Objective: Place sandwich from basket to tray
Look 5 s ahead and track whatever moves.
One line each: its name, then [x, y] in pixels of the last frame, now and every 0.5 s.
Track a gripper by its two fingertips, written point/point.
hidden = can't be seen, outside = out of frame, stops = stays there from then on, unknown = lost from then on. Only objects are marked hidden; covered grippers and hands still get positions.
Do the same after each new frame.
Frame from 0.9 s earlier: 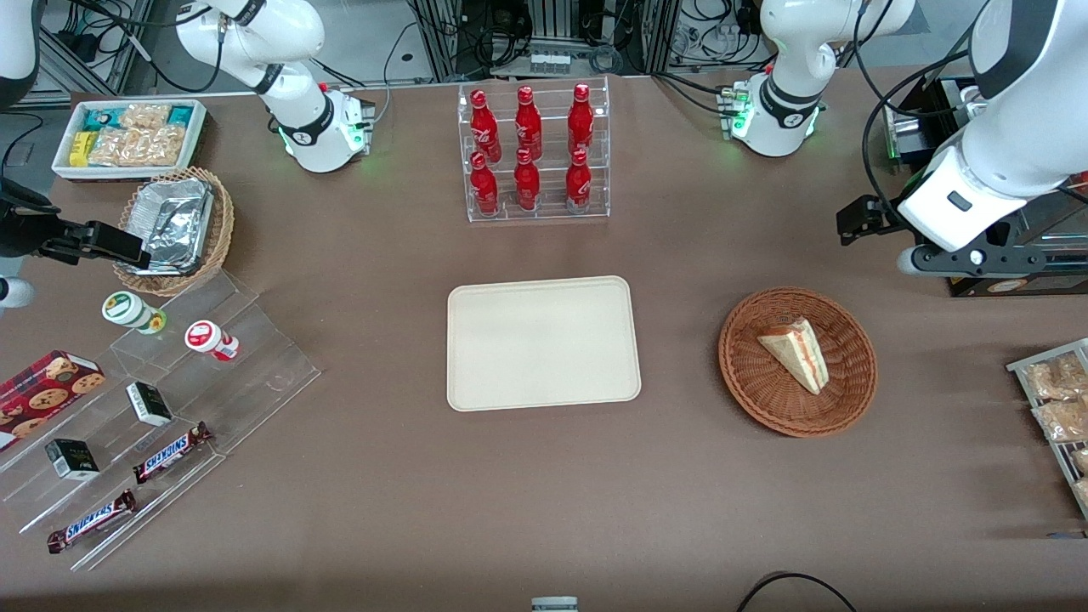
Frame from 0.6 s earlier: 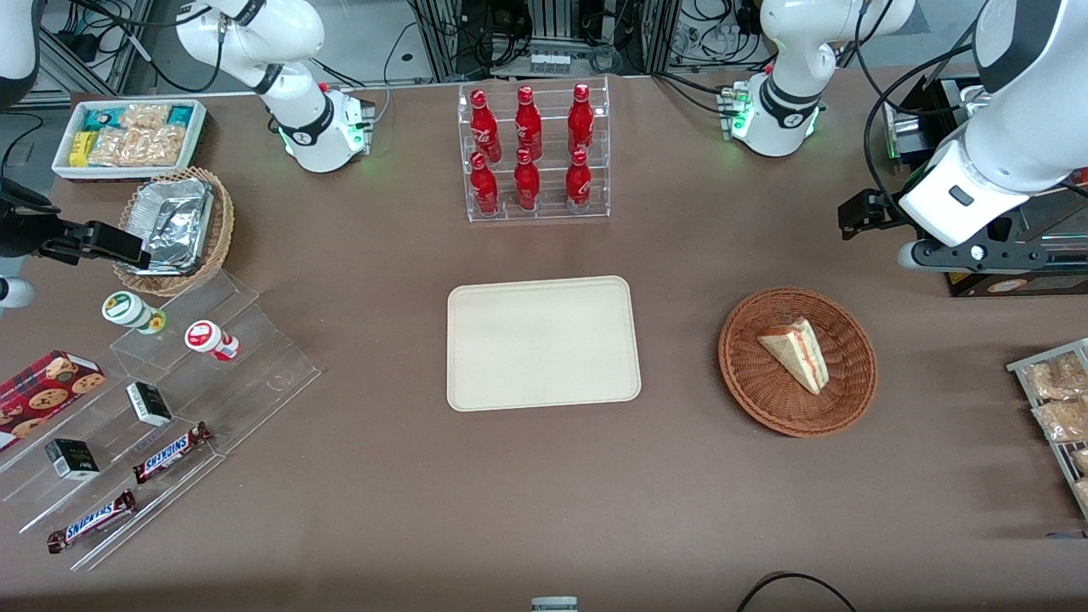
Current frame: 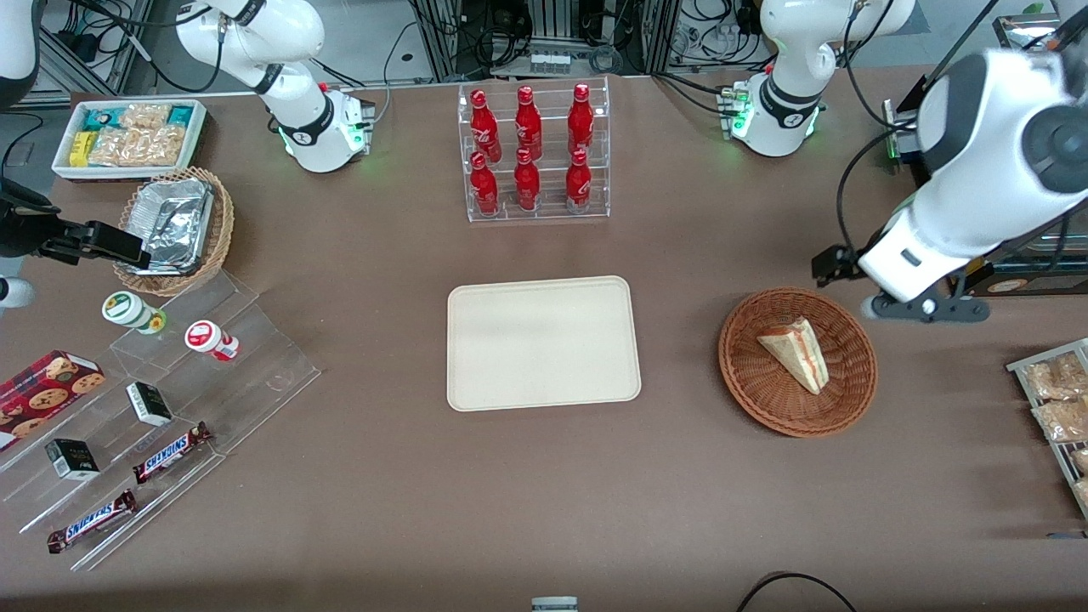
triangular sandwich: [796, 354] [796, 354] [796, 354] [796, 354] [796, 354] [796, 354] [797, 354] [781, 350] [722, 347] [638, 345] [581, 340]
gripper: [820, 285]/[882, 287] [791, 326]/[844, 328] [799, 340]/[846, 326] [797, 356]/[831, 329] [790, 350]/[823, 322] [779, 355]/[809, 328] [786, 348]/[800, 335] [786, 334]/[794, 330] [724, 319]/[733, 318] [632, 316]/[641, 315] [558, 309]/[567, 308]

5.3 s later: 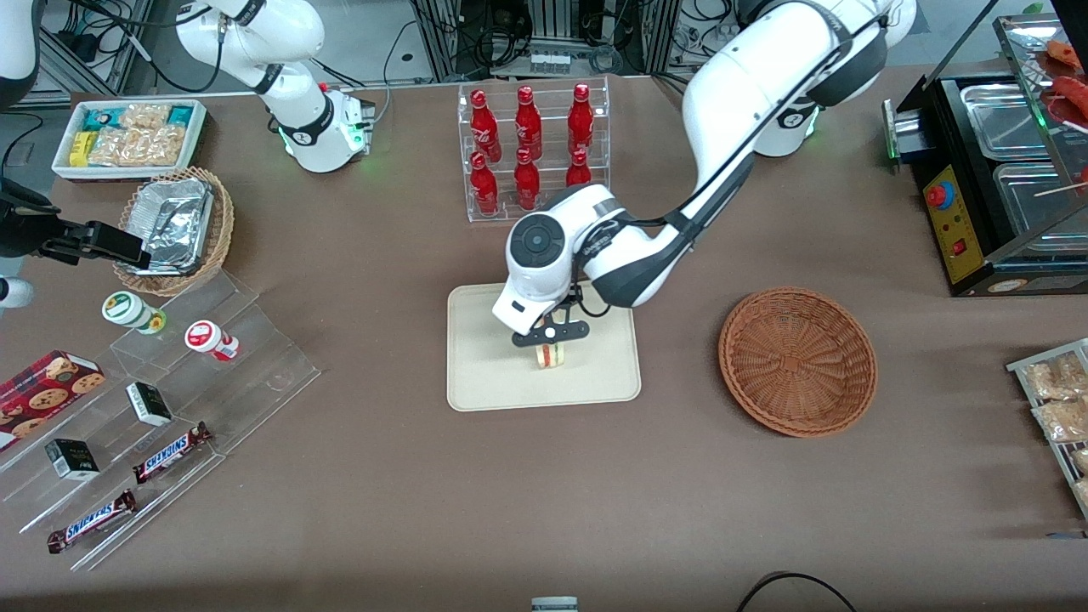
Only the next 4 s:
gripper: [541, 313]/[550, 311] [542, 316]/[551, 315] [544, 320]/[552, 318] [531, 326]/[560, 318] [524, 322]/[570, 309] [569, 328]/[622, 320] [682, 333]/[739, 334] [740, 307]/[799, 312] [824, 270]/[887, 279]

